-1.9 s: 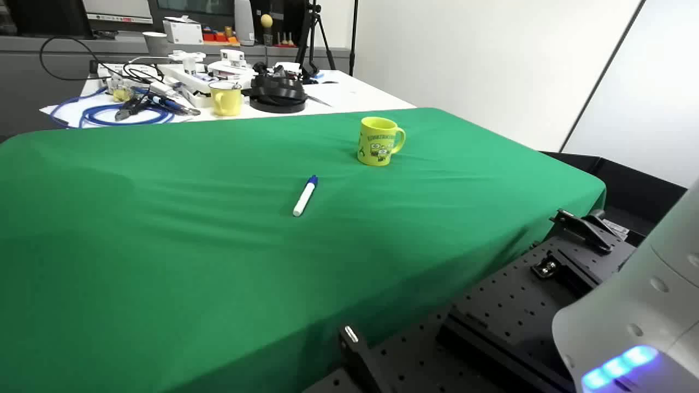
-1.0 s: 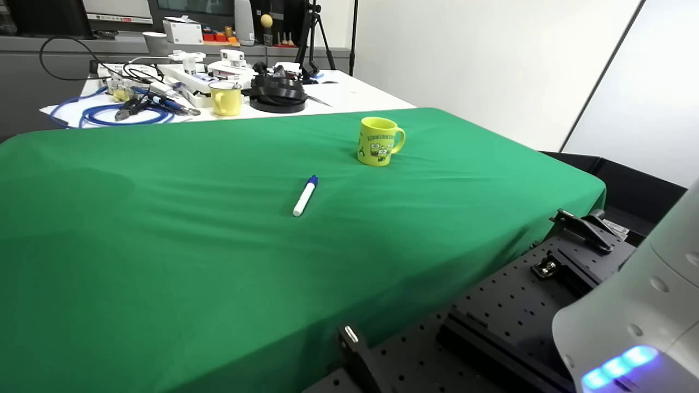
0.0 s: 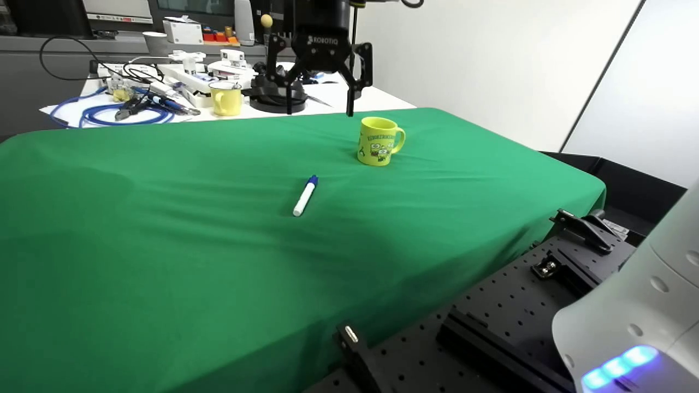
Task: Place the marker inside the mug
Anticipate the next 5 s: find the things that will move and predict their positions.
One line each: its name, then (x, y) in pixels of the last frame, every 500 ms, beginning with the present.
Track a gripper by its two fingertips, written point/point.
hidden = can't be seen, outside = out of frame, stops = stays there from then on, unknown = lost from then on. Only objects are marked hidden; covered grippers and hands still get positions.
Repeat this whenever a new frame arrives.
gripper: (347, 113)/(292, 111) (342, 126)/(288, 123) (340, 130)/(287, 128) (332, 147)/(280, 145) (321, 154)/(273, 145) (320, 168)/(273, 158) (324, 180)/(277, 170) (323, 193)/(277, 184) (317, 204)/(283, 198) (305, 203)/(294, 201) (305, 202)/(295, 200)

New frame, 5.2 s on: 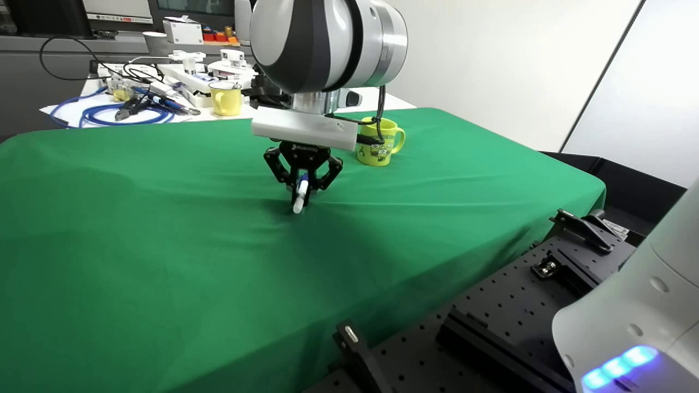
white marker with blue cap: (301, 193) (307, 178) (315, 142) (332, 117) (349, 94) (378, 71) (386, 69) stops
gripper: (305, 202)/(296, 200) (310, 187)/(301, 185) (317, 152)/(308, 150) (322, 101)/(314, 97) (346, 93)/(341, 88) (376, 70)/(372, 66) (384, 66)/(381, 63) stops

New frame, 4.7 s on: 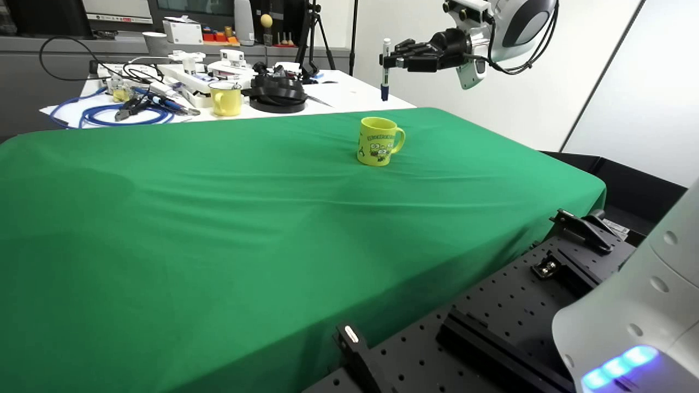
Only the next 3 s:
white marker with blue cap: (386, 70) (385, 74) (382, 88) (379, 103) (378, 115) (376, 128) (375, 136)
gripper: (384, 66)/(381, 63) (383, 70)/(380, 67) (379, 88)/(376, 85) (377, 101)/(374, 98) (376, 109)/(373, 106) (375, 108)/(371, 102) (377, 84)/(370, 72)

